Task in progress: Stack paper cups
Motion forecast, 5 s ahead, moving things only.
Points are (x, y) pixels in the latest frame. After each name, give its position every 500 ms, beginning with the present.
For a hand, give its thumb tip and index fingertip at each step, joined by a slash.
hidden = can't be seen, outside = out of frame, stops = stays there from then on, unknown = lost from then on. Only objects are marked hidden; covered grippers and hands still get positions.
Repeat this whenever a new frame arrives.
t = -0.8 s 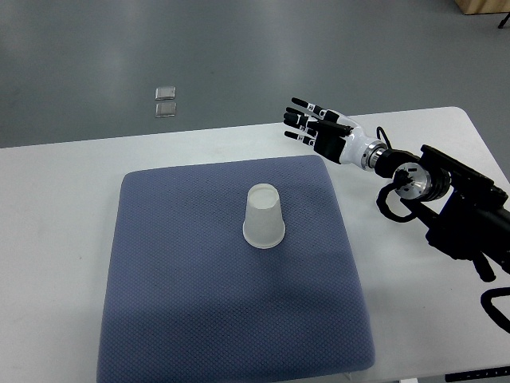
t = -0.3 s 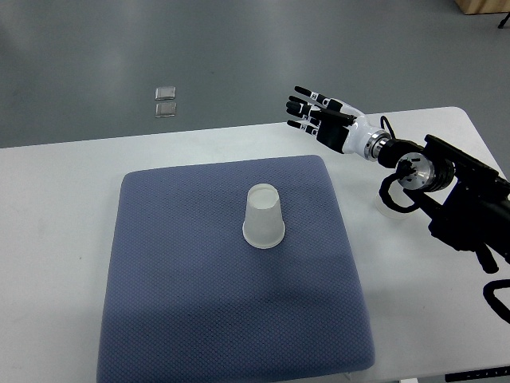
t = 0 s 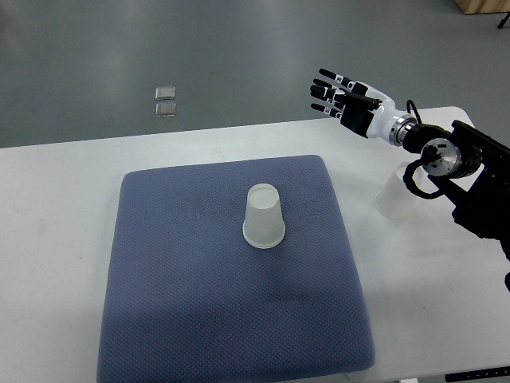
white paper cup: (398, 191) (398, 191) (398, 191) (398, 191) (398, 191) (390, 178) (359, 152) (302, 159) (271, 172) (265, 181) (264, 206)
five-fingered robot hand: (312, 93)/(312, 105) (331, 122)/(334, 115) (366, 155)/(362, 127) (406, 186)/(386, 143) (409, 196)/(389, 159) (401, 182)/(381, 158) (374, 156)/(348, 131) (322, 161)/(287, 139) (290, 172)/(251, 154) (283, 181)/(245, 165) (289, 185)/(233, 151)

